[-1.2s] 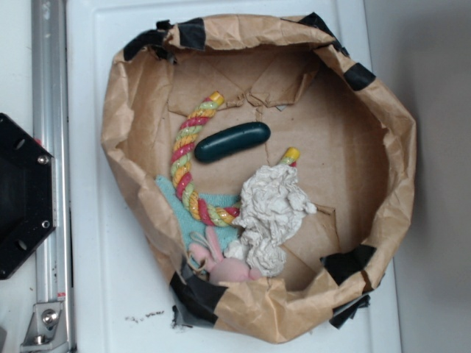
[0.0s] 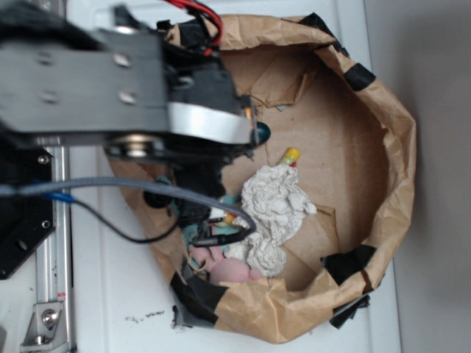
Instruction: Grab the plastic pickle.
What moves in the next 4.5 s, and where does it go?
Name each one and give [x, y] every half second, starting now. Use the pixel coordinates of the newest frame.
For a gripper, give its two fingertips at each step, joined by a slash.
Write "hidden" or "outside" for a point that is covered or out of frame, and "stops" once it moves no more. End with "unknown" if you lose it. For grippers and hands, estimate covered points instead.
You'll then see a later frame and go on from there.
dark green plastic pickle: [233, 142] [233, 142] hidden hidden [241, 137] hidden hidden [242, 136] [244, 133] [248, 131]
crumpled white paper: [270, 217] [270, 217] [272, 218] [274, 220] [276, 221] [279, 224] [283, 230] [282, 226] stops
black robot gripper: [215, 211]/[215, 118] [217, 185]/[219, 108] [224, 175]/[226, 108] [231, 181]/[232, 115] [231, 180]/[232, 112] [237, 188]/[240, 120] [252, 204]/[256, 140] [246, 190]/[246, 120] [239, 183]/[239, 110] [240, 186]/[240, 110]

